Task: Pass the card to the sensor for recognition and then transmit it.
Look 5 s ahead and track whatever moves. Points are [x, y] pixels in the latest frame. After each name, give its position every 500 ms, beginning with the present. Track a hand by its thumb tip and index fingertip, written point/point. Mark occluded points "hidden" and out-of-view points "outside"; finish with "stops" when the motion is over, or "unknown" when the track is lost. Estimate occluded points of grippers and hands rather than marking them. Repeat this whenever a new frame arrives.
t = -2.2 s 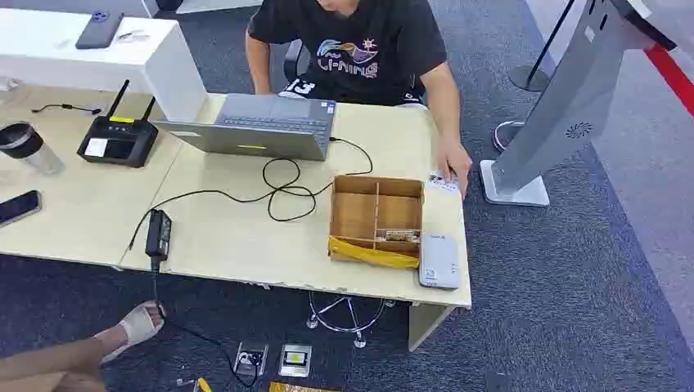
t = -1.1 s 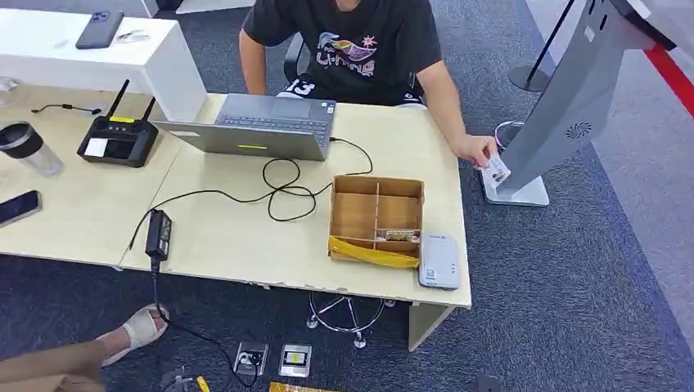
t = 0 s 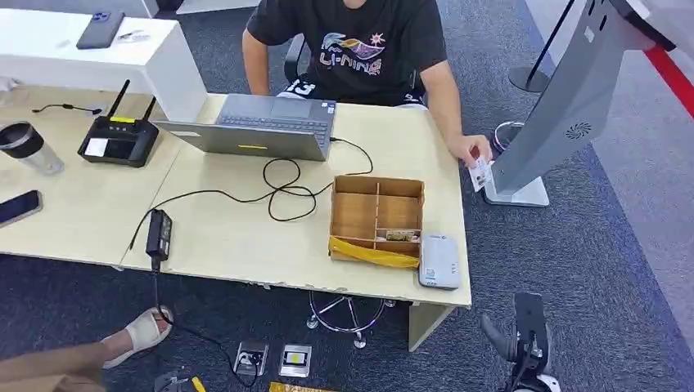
white ID card: [480, 173] [505, 150] [490, 155] [453, 179] [413, 204] [396, 218] [409, 215] [433, 221] [457, 237] [434, 258] [415, 264]
hand (human) on the left: [472, 166]/[486, 160] [496, 141]/[507, 134] [480, 148]/[488, 138] [443, 171]/[450, 165] [403, 195]/[409, 195] [375, 192]/[382, 195] [374, 140]/[382, 145] [392, 147]/[398, 153] [397, 162]/[403, 167] [396, 165]/[402, 170] [411, 178]/[419, 183]
right hand (robot): [484, 315]/[534, 309] [498, 269]/[570, 240] [468, 232]/[551, 179] [437, 225]/[501, 171] [408, 224]/[446, 176] [392, 222]/[408, 188] [395, 221]/[397, 207] [418, 227]/[423, 213] [442, 243]/[450, 229] [422, 264]/[425, 252] [406, 272]/[405, 260]

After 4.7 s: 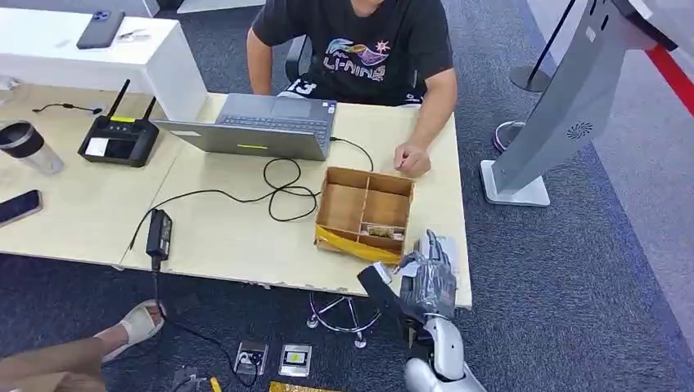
white ID card: [413, 265] [417, 264] [423, 257] [435, 251] [444, 256] [443, 256] [439, 246] [420, 200] [401, 153] [409, 139] [434, 148]
hand (human) on the left: [396, 165]/[402, 170] [421, 186]/[430, 192] [431, 197]/[441, 202] [413, 188]/[424, 197] [403, 180]/[414, 193] [417, 180]/[424, 190] [424, 177]/[428, 184] [407, 157]/[404, 164] [391, 137]/[380, 145] [399, 132]/[398, 142] [425, 138]/[443, 150]
right hand (robot): [403, 273]/[402, 261] [408, 272]/[406, 260] [414, 264]/[413, 252] [425, 258]/[427, 245] [436, 263]/[438, 251] [435, 262]/[437, 251] [432, 252]/[433, 240] [415, 204]/[414, 189] [398, 155]/[396, 137] [381, 156]/[382, 121] [364, 189]/[372, 129]

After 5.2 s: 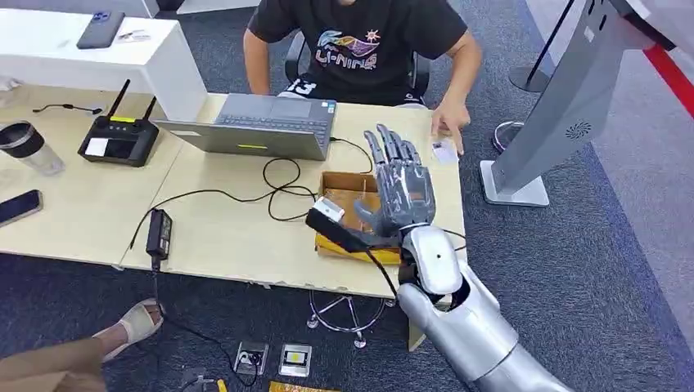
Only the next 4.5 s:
hand (human) on the left: [436, 140]/[461, 153] [433, 149]/[457, 166] [430, 158]/[452, 180] [427, 166]/[449, 191] [427, 166]/[449, 191] [427, 166]/[449, 191] [427, 166]/[449, 191] [427, 164]/[449, 189] [417, 149]/[436, 171] [395, 118]/[405, 132]
right hand (robot): [357, 203]/[368, 132] [359, 226]/[365, 158] [362, 250]/[363, 184] [367, 269]/[364, 205] [378, 264]/[376, 209] [376, 249]/[374, 227] [376, 242]/[375, 226] [380, 228]/[380, 212] [379, 194]/[380, 176] [373, 139]/[375, 124]

